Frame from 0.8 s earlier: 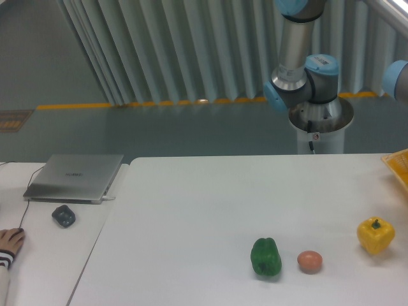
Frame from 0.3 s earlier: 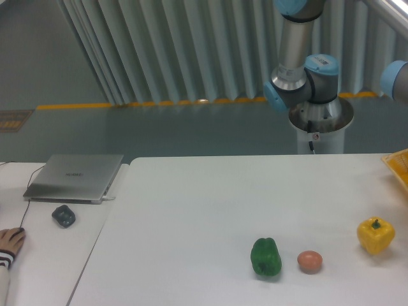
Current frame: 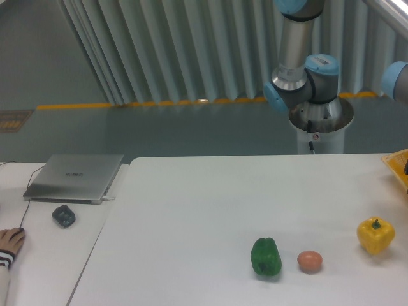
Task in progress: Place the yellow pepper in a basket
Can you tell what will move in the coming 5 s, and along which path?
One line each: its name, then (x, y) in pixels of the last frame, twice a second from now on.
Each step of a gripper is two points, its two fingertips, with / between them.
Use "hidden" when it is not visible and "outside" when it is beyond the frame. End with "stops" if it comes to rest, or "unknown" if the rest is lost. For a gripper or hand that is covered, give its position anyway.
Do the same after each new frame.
gripper: outside outside/(400, 187) outside/(377, 197) (397, 228)/(364, 206) (397, 232)/(364, 210) (395, 238)/(364, 215) (395, 242)/(364, 219) (396, 243)/(366, 220) (390, 238)/(373, 226) outside/(393, 208) outside

